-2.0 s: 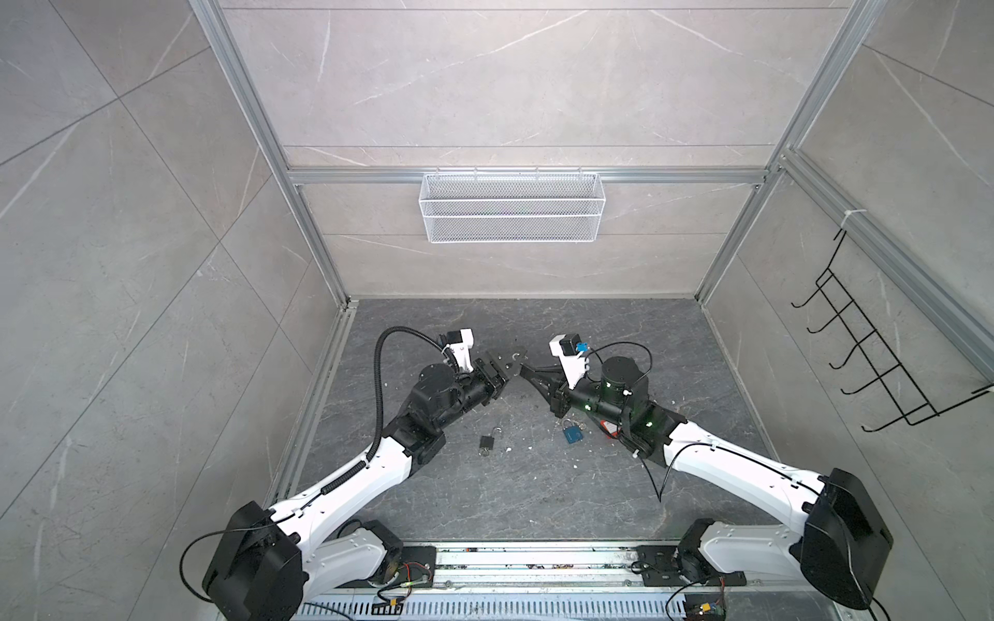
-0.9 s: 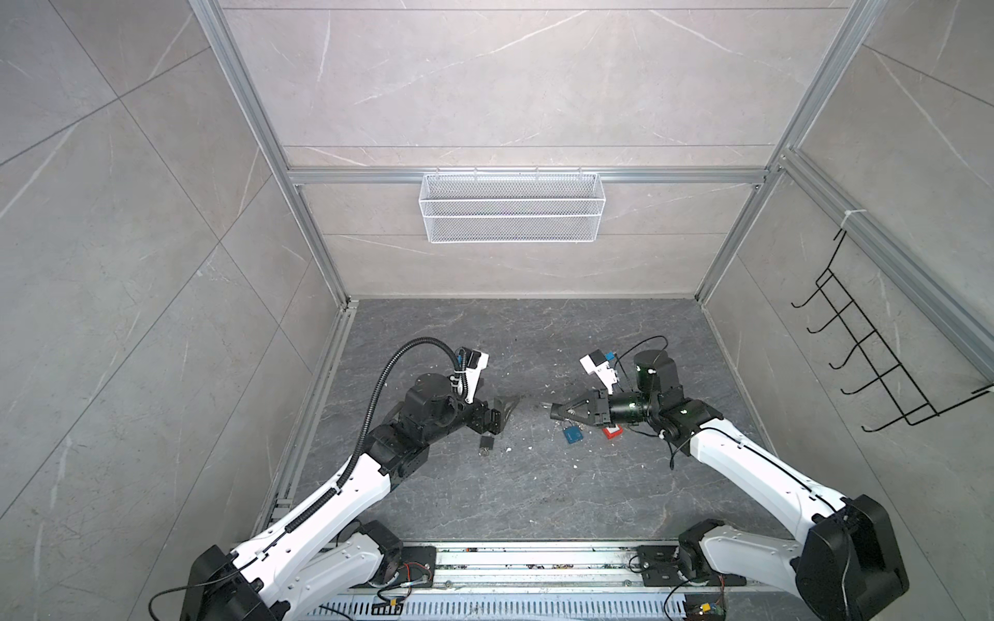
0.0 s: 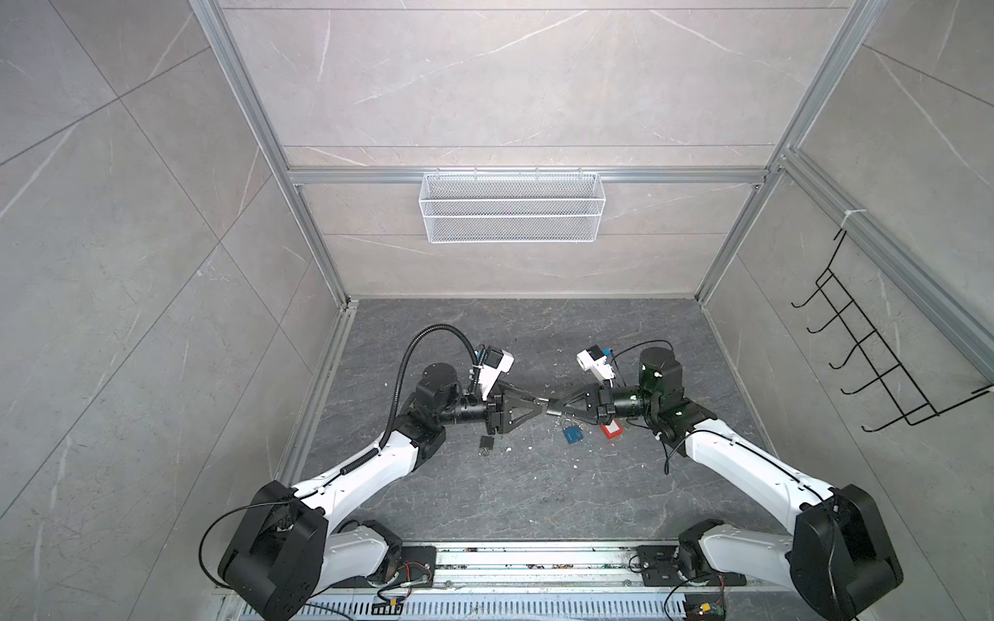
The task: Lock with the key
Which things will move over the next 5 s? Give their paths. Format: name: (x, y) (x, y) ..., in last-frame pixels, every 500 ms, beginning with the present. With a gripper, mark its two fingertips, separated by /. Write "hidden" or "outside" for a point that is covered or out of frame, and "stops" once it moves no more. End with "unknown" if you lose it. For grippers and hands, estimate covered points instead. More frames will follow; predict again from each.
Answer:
left gripper: (539, 397)/(542, 410) (540, 401)/(542, 408) (536, 404)/(536, 408) (540, 405)/(540, 410) (542, 405)/(542, 410) (545, 404)/(545, 408) (547, 404)/(547, 408) (547, 402)/(547, 407) (545, 401)/(545, 405) (548, 403)/(548, 411) (525, 378)/(522, 387)

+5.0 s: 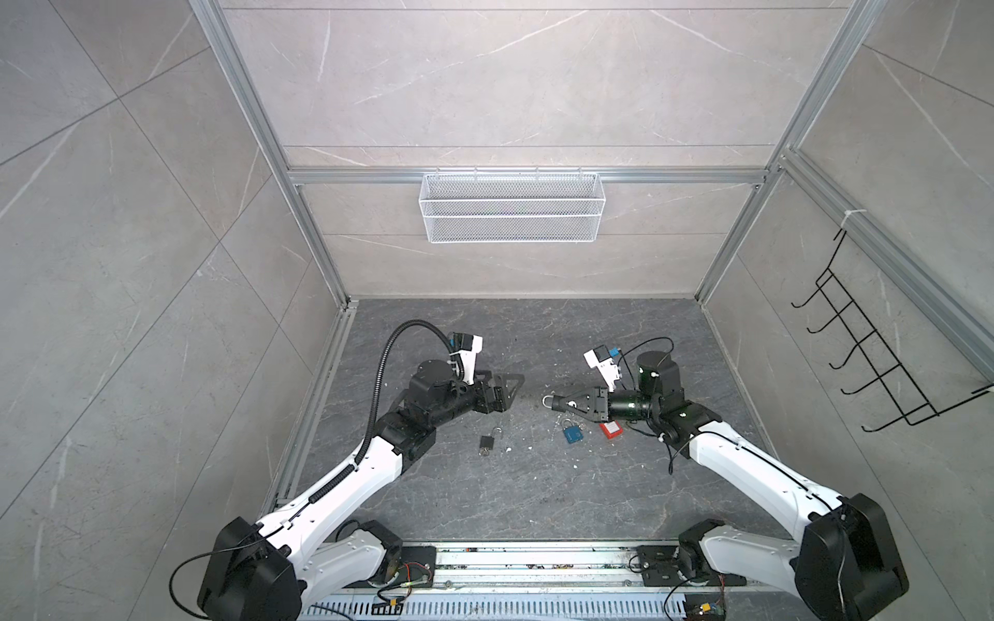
left gripper: (523, 376)/(520, 385) (530, 389)/(534, 399) (537, 394)/(540, 402) (544, 397)/(545, 404) (547, 397)/(548, 402) (544, 394)/(545, 401) (540, 392)/(541, 398) (547, 393)/(547, 398) (558, 396)/(558, 402) stops

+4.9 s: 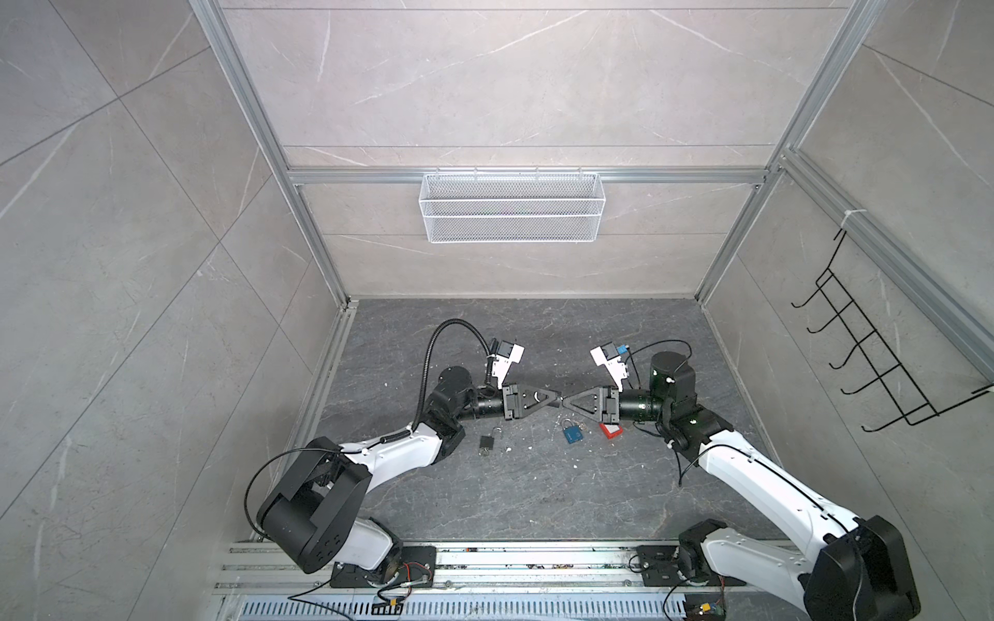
larger black padlock: (550, 399) (550, 399) (550, 399) (547, 399) (545, 397) (538, 388) (530, 387) (525, 403) (526, 425) (536, 442) (537, 450)
left gripper: (556, 394)/(556, 401) (556, 394)/(556, 399) (556, 393)/(556, 399) (555, 394)/(555, 400) (554, 392)/(554, 398) (546, 381)/(546, 389) (537, 380)/(538, 388) (531, 397)/(530, 406) (531, 422)/(527, 431) (542, 442)/(535, 449) (544, 450)/(536, 455)
right gripper: (562, 399)/(562, 404) (561, 399)/(561, 404) (559, 396)/(559, 401) (559, 397)/(559, 402) (562, 396)/(562, 401) (567, 398)/(567, 402) (571, 400)/(571, 404) (580, 402)/(580, 406) (572, 419)/(572, 425) (561, 425)/(561, 430) (555, 425)/(555, 431)

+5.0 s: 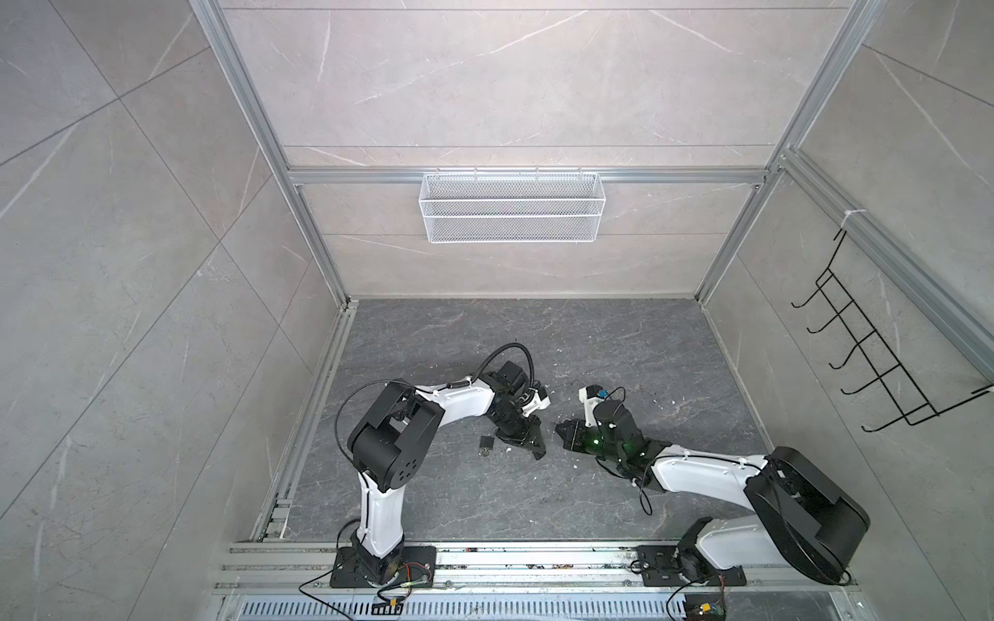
left gripper: (544, 450)/(536, 455) (544, 452)/(533, 458) (542, 433)/(531, 439) (535, 406)/(528, 417) (514, 395)/(509, 409) (496, 405)/(492, 423) (481, 415)/(477, 435) (466, 426)/(464, 446) (451, 436)/(450, 457) (456, 436)/(455, 457) (461, 430)/(459, 452)
right gripper: (554, 425)/(554, 432) (548, 430)/(548, 436) (547, 432)/(547, 438) (545, 433)/(545, 439) (542, 433)/(544, 439) (546, 426)/(548, 433) (516, 427)/(518, 434) (479, 429)/(484, 437) (443, 431)/(450, 439) (461, 446)/(472, 455) (476, 454)/(485, 462)

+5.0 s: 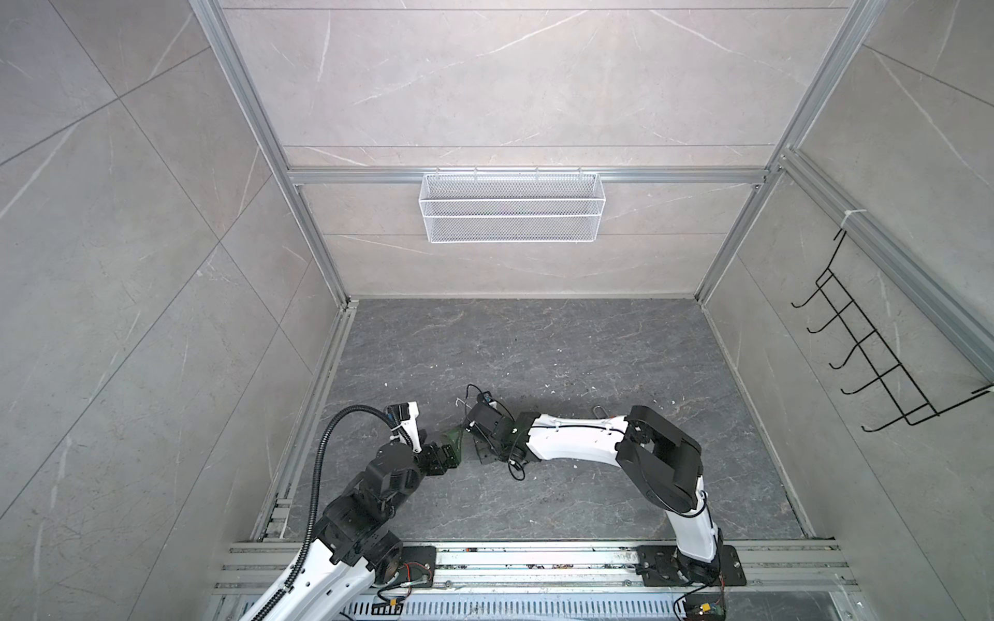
left gripper: (461, 430)/(460, 452) (476, 417)/(472, 439) (497, 408)/(492, 423) (510, 405)/(505, 417) (516, 408)/(512, 419) (518, 409)/(515, 419) (520, 410)/(517, 419) (516, 407)/(513, 415) (510, 382)/(503, 392) stops
right gripper: (477, 455)/(486, 463) (495, 450)/(502, 456) (503, 437)/(508, 445) (506, 431)/(511, 438) (505, 430)/(510, 437) (505, 429)/(510, 436) (506, 429)/(511, 435) (512, 418)/(513, 426) (528, 412)/(527, 418) (532, 404)/(528, 411) (519, 396)/(512, 404)

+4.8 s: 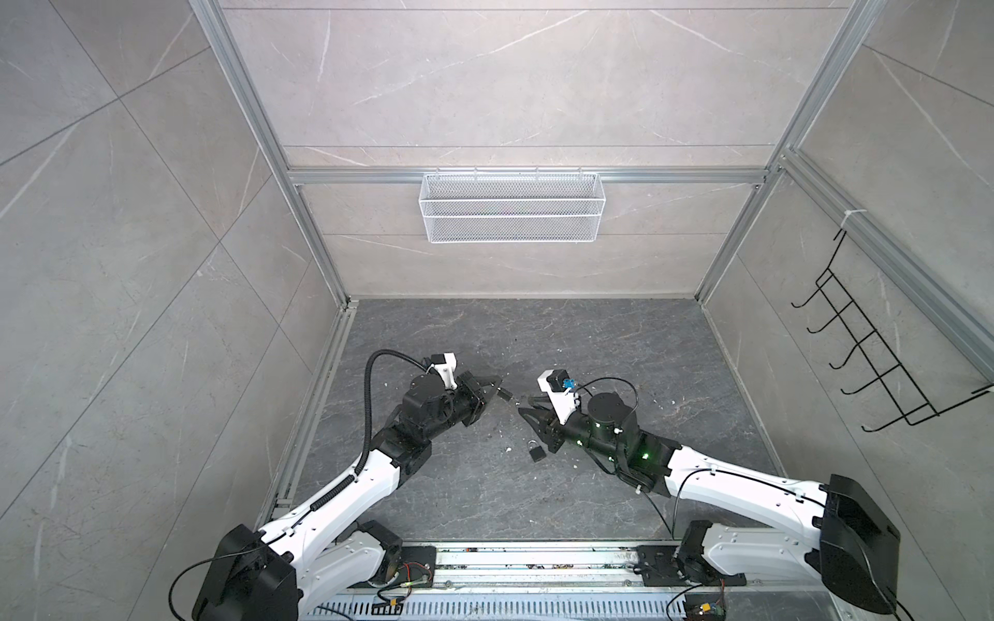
smaller black padlock: (503, 393) (505, 393) (506, 394) (506, 394) (506, 394) (513, 400) (523, 408) (527, 417) stops
left gripper: (502, 379)/(495, 388) (503, 382)/(499, 390) (504, 383)/(500, 391) (507, 381)/(501, 391) (509, 378)/(503, 390) (508, 386)/(503, 399) (508, 397)/(506, 410) (515, 397)/(521, 411) (520, 399)/(524, 411) stops
right gripper: (525, 399)/(517, 408) (508, 390)/(502, 396) (507, 392)/(503, 397) (506, 392)/(503, 397) (506, 391)/(503, 397) (513, 397)/(512, 404) (523, 405)/(523, 413) (527, 413)/(527, 420) stops

